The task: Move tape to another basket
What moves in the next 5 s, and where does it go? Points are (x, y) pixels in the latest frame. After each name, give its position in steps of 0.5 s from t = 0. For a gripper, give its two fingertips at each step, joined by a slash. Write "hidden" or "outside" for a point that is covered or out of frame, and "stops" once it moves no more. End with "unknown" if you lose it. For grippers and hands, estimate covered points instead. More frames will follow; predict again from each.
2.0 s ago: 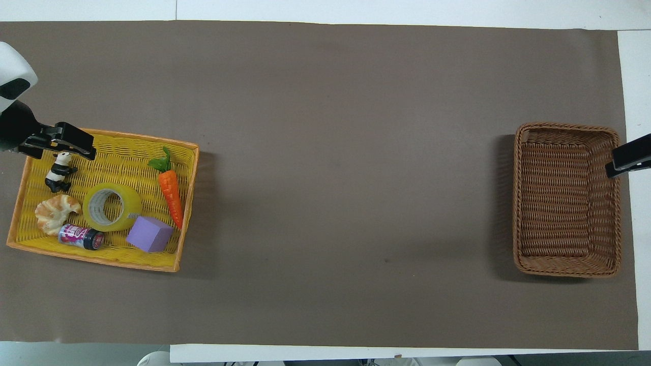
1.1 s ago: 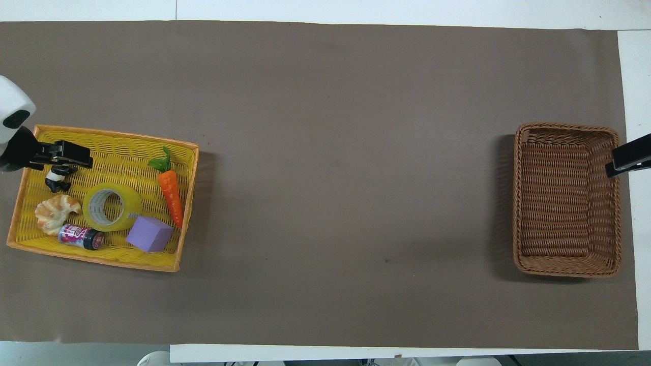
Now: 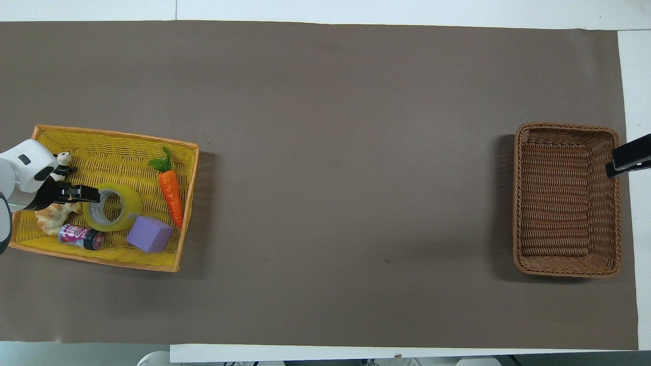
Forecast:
yellow tape roll: (112, 207) (112, 207) (112, 207) (112, 207) (112, 207) (113, 210) (133, 192) (193, 165) (289, 178) (301, 173) (305, 167)
robot's left gripper: (95, 197)/(62, 199) (97, 202)/(70, 203) (101, 207)/(77, 208) (102, 207)/(79, 209) (105, 210)/(82, 211) (106, 213)/(92, 213) (96, 197)/(87, 198) (191, 173)/(183, 177) (282, 188)/(273, 192) (286, 184)/(278, 189) (293, 179)/(285, 184)
robot's right gripper: outside/(612, 172) outside/(612, 172) outside/(612, 172) outside/(612, 172) outside/(612, 172) outside/(612, 172) outside/(612, 172) outside/(612, 172) outside/(613, 172) (623, 161)/(579, 157) (468, 135)/(448, 121)

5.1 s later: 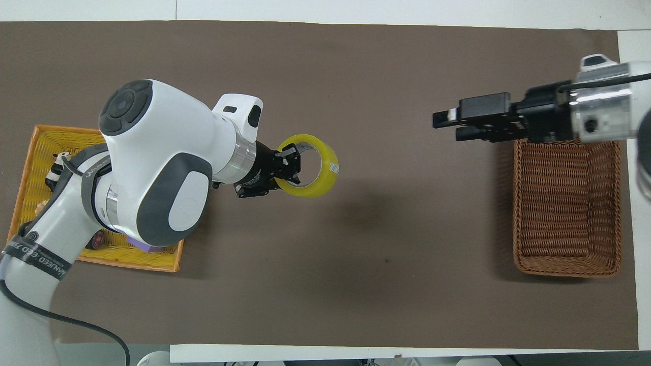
yellow tape roll: (306, 166) (308, 166) (308, 165) (307, 164) (307, 164) (310, 164) (383, 154) (483, 165) (561, 195) (566, 207) (563, 208)
robot's left gripper: (294, 178)/(286, 184) (296, 178)/(288, 184) (296, 177)/(288, 183) (296, 177)/(288, 183) (296, 177)/(288, 183) (293, 150)/(267, 172) (177, 117)/(137, 140) (77, 122)/(33, 133) (66, 131)/(21, 143) (73, 149)/(21, 155) (67, 149)/(14, 153)
robot's right gripper: (442, 135)/(421, 121) (356, 153)/(332, 139) (342, 167)/(318, 153) (336, 171)/(312, 159) (329, 169)/(315, 162) (329, 169)/(315, 162) (401, 158)/(391, 152) (554, 176)/(550, 172) (572, 199)/(571, 198) (581, 208)/(578, 210) (577, 210)/(574, 212)

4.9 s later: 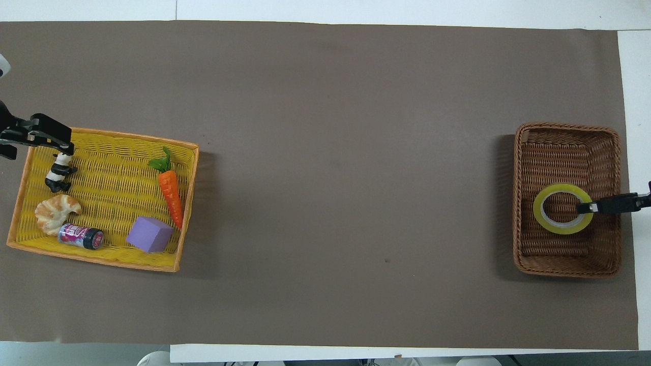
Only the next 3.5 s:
robot's right gripper: (577, 210)/(575, 211) (583, 205)/(578, 209) (615, 172)/(597, 187) (650, 150)/(608, 165) outside/(627, 157) outside/(601, 147) outside/(624, 150) outside/(622, 156)

